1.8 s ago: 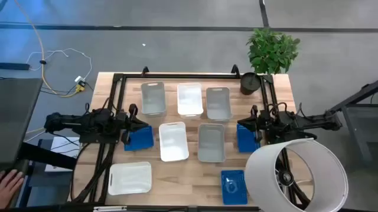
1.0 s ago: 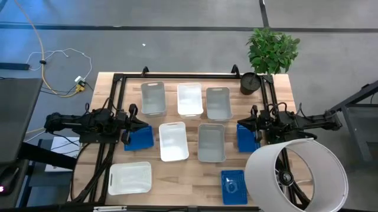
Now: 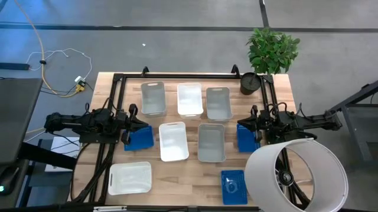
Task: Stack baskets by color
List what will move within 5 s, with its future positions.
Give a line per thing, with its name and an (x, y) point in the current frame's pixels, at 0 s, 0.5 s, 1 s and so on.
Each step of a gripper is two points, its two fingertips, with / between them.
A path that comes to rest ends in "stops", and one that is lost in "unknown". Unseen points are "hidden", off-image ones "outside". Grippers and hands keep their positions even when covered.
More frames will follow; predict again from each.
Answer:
robot's right gripper: (238, 122)/(238, 122) (238, 122)/(238, 122) (238, 122)/(238, 122) (238, 122)/(238, 122) (238, 121)/(238, 121) (251, 108)/(251, 108) (246, 108)/(246, 106) (235, 108)/(237, 102) (221, 108)/(227, 102) (221, 104)/(231, 101) (224, 109)/(234, 107)

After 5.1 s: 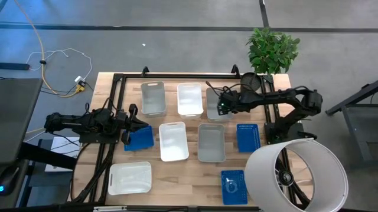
robot's right gripper: (225, 110)/(234, 108) (228, 109)/(228, 109) (235, 102)/(235, 102) (231, 104)/(234, 103) (228, 109)/(236, 109) (230, 114)/(238, 114) (230, 118)/(237, 118) (234, 117)/(234, 117) (234, 109)/(234, 109) (229, 113)/(229, 113) (227, 119)/(227, 119)

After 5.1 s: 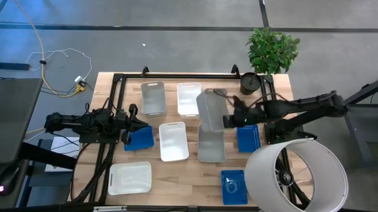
gray plastic basket: (213, 110) (215, 128) (214, 134) (215, 138) (218, 137) (220, 134) stops
gray plastic basket: (211, 143) (211, 143) (211, 143) (212, 143) (216, 140) (220, 136) stops
robot's right gripper: (226, 124)/(226, 124) (229, 143)/(229, 143) (226, 150)/(226, 150) (229, 153)/(229, 153) (234, 149)/(234, 149) (235, 145)/(235, 145) (234, 145)/(239, 145) (235, 142)/(243, 140) (240, 134)/(248, 131) (243, 130)/(250, 126) (243, 118)/(248, 113)

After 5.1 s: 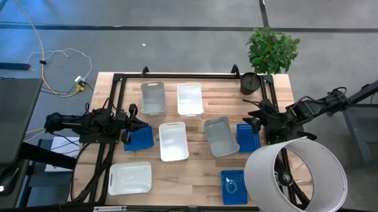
robot's left gripper: (148, 126)/(148, 126) (148, 126)/(148, 126) (148, 126)/(148, 126) (148, 126)/(148, 126) (143, 120)/(143, 120) (142, 110)/(142, 110) (145, 102)/(145, 106) (150, 93)/(151, 103) (154, 96)/(156, 105) (157, 99)/(158, 109) (157, 100)/(158, 110)
robot's right gripper: (244, 119)/(248, 114) (241, 115)/(243, 109) (244, 113)/(244, 107) (243, 115)/(243, 109) (244, 119)/(243, 111) (244, 118)/(243, 111) (244, 118)/(243, 111) stops

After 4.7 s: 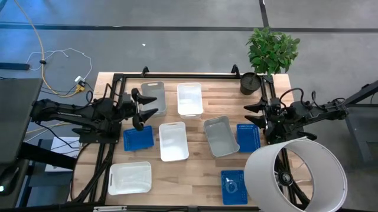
gray plastic basket: (154, 98) (154, 98) (154, 98) (154, 98) (154, 98) (154, 98) (158, 100) (179, 110) (199, 120) (214, 126) (218, 127)
robot's left gripper: (157, 99)/(158, 109) (158, 100)/(159, 110) (150, 98)/(157, 105) (147, 112)/(150, 121) (144, 108)/(145, 117) (148, 110)/(147, 115) (147, 110)/(147, 110) (158, 101)/(158, 101) (193, 136)/(193, 136) (212, 150)/(212, 150) (214, 148)/(214, 148)
robot's right gripper: (245, 116)/(244, 108) (245, 115)/(244, 107) (245, 114)/(245, 106) (245, 114)/(245, 106) (245, 114)/(244, 106) (245, 114)/(244, 106) (245, 114)/(244, 106) (245, 111)/(245, 104) (247, 104)/(248, 98) stops

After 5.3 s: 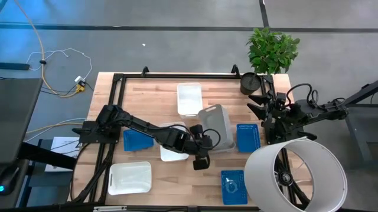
gray plastic basket: (217, 133) (210, 132) (208, 131) (206, 130) (206, 131) (205, 130) stops
gray plastic basket: (217, 134) (210, 133) (208, 132) (206, 131) (206, 132) (205, 132) stops
gray plastic basket: (216, 127) (209, 129) (207, 128) (206, 125) (206, 128) (206, 125) (204, 126) (203, 129) stops
robot's left gripper: (209, 147)/(209, 147) (201, 149)/(201, 149) (197, 147)/(197, 147) (194, 143)/(194, 143) (193, 145)/(193, 145) (192, 140)/(192, 140) (188, 144)/(188, 144) (189, 145)/(189, 145) (190, 144)/(190, 146) (191, 139)/(188, 148) (200, 119)/(199, 130)

